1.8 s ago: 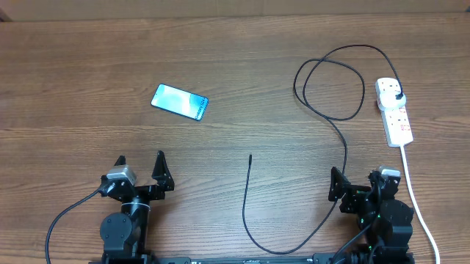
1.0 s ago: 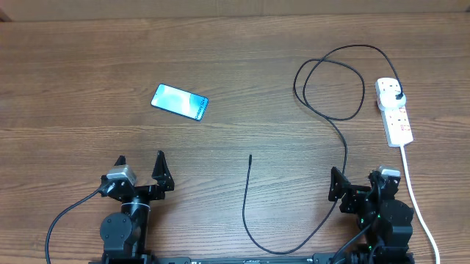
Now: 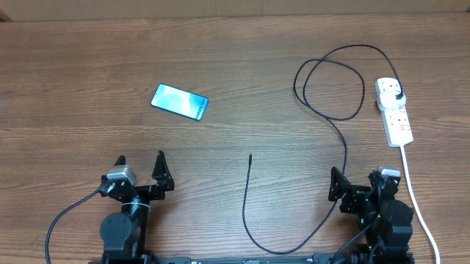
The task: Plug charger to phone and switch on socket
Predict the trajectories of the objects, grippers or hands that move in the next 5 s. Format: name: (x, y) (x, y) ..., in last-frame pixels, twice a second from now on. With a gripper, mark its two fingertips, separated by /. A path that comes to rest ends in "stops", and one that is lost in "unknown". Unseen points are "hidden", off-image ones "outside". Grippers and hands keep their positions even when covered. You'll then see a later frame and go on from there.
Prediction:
robot's left gripper: (124, 158)/(160, 153) (124, 158)/(160, 153) (124, 158)/(160, 153) (124, 158)/(160, 152) (120, 154)/(159, 150) (110, 97)/(154, 95) (129, 87)/(167, 81) (152, 68)/(187, 49) (166, 76)/(191, 46) (177, 92)/(196, 63) (173, 98)/(193, 69)

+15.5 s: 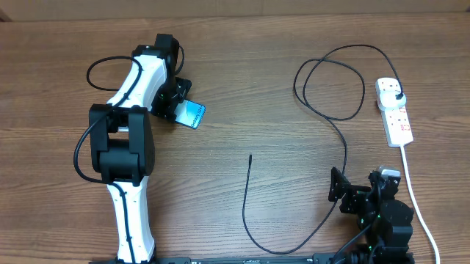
blue-screen smartphone: (177, 109) (177, 109) (177, 109) (177, 109) (177, 109) (177, 109) (177, 109) (177, 109) (178, 111) (184, 88) (208, 70)
robot's left gripper: (172, 122)/(182, 100) (172, 122)/(182, 100) (172, 122)/(182, 100) (172, 122)/(182, 100) (172, 122)/(182, 100) (172, 121)/(182, 101) (172, 121)/(182, 101) (172, 121)/(182, 101) (173, 122)/(183, 102) (176, 101)/(187, 81) (207, 81)/(218, 57)

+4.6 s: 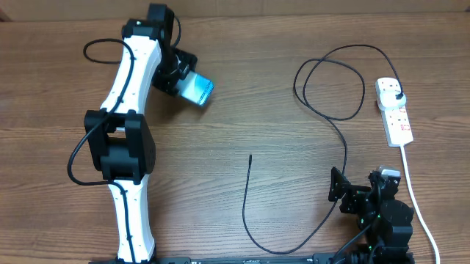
blue-screen smartphone: (186, 84) (214, 67) (232, 63) (236, 61) (236, 60) (236, 60) (236, 60) (236, 60) (236, 60) (236, 61) (234, 67)
robot's left gripper: (180, 94)/(192, 73) (213, 79)/(223, 55) (230, 72)/(237, 44) (233, 70)/(238, 40) (234, 69)/(239, 39) (234, 69)/(239, 39) (234, 69)/(239, 39) (234, 69)/(239, 39) (234, 69)/(239, 39) (234, 69)/(238, 40) (230, 76)/(239, 49)

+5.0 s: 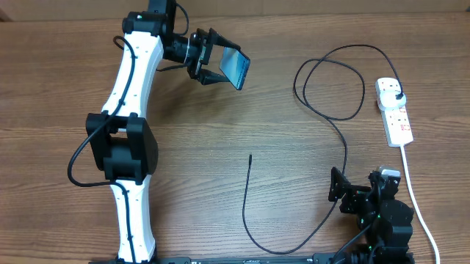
blue-screen smartphone: (234, 67) (225, 78) (214, 89) (211, 91) (211, 91) (211, 91) (211, 91) (211, 91) (213, 91) (216, 91) (219, 90)
robot's left gripper: (230, 76)/(239, 49) (223, 90)/(236, 67) (208, 102)/(223, 81) (205, 102)/(221, 82) (205, 102)/(221, 82) (205, 102)/(221, 82) (205, 102)/(221, 82) (205, 102)/(221, 82) (205, 102)/(221, 82) (208, 102)/(223, 81) (213, 102)/(227, 80)
robot's right gripper: (335, 170)/(370, 175) (335, 170)/(370, 175) (335, 170)/(370, 175) (337, 170)/(371, 175) (341, 160)/(376, 165) (342, 156)/(377, 161) (342, 133)/(379, 138) (306, 118)/(332, 120) (291, 114)/(308, 115) (293, 98)/(306, 106) (286, 91)/(298, 106)

